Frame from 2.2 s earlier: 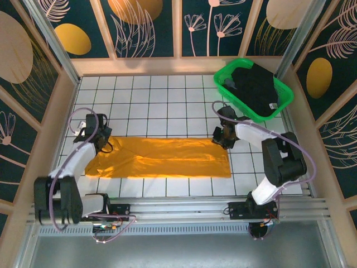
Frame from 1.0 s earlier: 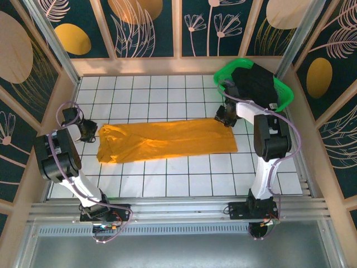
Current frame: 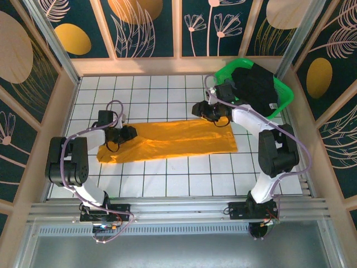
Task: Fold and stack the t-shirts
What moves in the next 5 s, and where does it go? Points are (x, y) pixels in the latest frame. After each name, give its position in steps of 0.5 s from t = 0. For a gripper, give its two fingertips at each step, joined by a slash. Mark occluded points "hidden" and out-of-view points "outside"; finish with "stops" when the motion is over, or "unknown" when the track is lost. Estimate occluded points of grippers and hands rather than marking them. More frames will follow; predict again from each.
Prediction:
robot's left gripper: (132, 136)/(136, 134) (136, 137)/(136, 137) (142, 153)/(143, 150) (139, 147)/(142, 143) (109, 144)/(113, 139) (109, 148)/(113, 144) (109, 144)/(109, 144) (106, 149)/(107, 148) (110, 158)/(114, 153) (111, 153)/(113, 151) (110, 144)/(110, 144)
robot's right gripper: (192, 112)/(199, 115) (193, 114)/(199, 117) (193, 114)/(199, 117) (193, 117)/(200, 120) (191, 120)/(197, 123) (191, 121)/(197, 124) (190, 123)/(197, 125) stops

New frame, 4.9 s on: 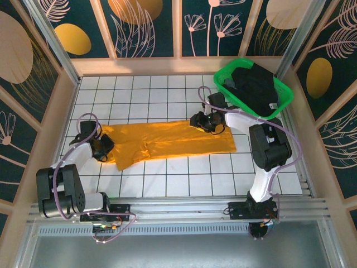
orange t-shirt: (163, 141) (163, 139) (162, 138) (162, 138) (162, 138) (162, 138) (162, 138) (166, 136) (174, 132) (181, 128) (181, 128)
robot's left gripper: (111, 147)/(111, 147) (109, 133)/(109, 133) (108, 142)/(111, 139) (110, 141)/(110, 141) (109, 136)/(109, 136) (107, 126)/(107, 126) (103, 134)/(108, 130) (122, 136)/(124, 134) (143, 106)/(145, 104) (177, 88)/(180, 85) (172, 96)/(177, 93)
robot's right gripper: (191, 125)/(197, 128) (191, 125)/(197, 128) (191, 125)/(197, 128) (191, 127)/(197, 130) (191, 127)/(197, 130) (191, 127)/(197, 130) (194, 126)/(200, 129) (213, 125)/(215, 126) (210, 144)/(212, 145) (187, 164)/(191, 165) (199, 167)/(208, 169)

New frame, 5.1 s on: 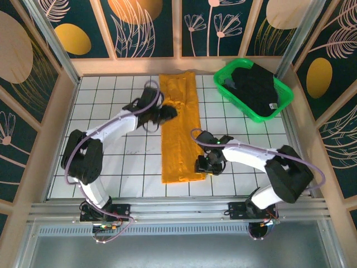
orange t-shirt: (181, 128) (180, 128) (180, 121) (179, 113) (179, 109) stops
robot's left gripper: (170, 117)/(175, 114) (155, 176)/(163, 173) (163, 180)/(163, 180) (166, 130)/(166, 130) (162, 107)/(166, 103) (153, 128)/(158, 122) (162, 137)/(165, 132) (164, 137)/(164, 136) (162, 110)/(162, 110) (160, 95)/(163, 90) (167, 118)/(172, 111)
robot's right gripper: (199, 172)/(208, 173) (199, 177)/(199, 177) (197, 181)/(197, 181) (194, 130)/(194, 130) (190, 100)/(196, 103) (197, 118)/(206, 122) (195, 133)/(201, 136) (197, 144)/(197, 144) (200, 120)/(200, 120) (197, 93)/(200, 96) (205, 98)/(214, 104)

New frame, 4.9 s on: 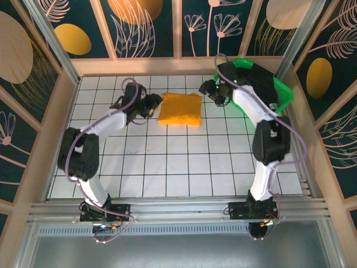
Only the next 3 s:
orange t-shirt: (180, 109) (180, 109) (155, 102) (115, 95) (100, 93) stops
robot's left gripper: (158, 108)/(162, 101) (181, 126)/(185, 115) (157, 113)/(157, 112) (103, 99)/(103, 99) (103, 102)/(112, 89) (109, 111)/(128, 101) (92, 133)/(112, 126)
robot's right gripper: (202, 91)/(211, 98) (208, 119)/(217, 125) (209, 115)/(218, 121) (206, 114)/(214, 120) (203, 97)/(216, 108) (244, 97)/(261, 108) (244, 123)/(262, 129)

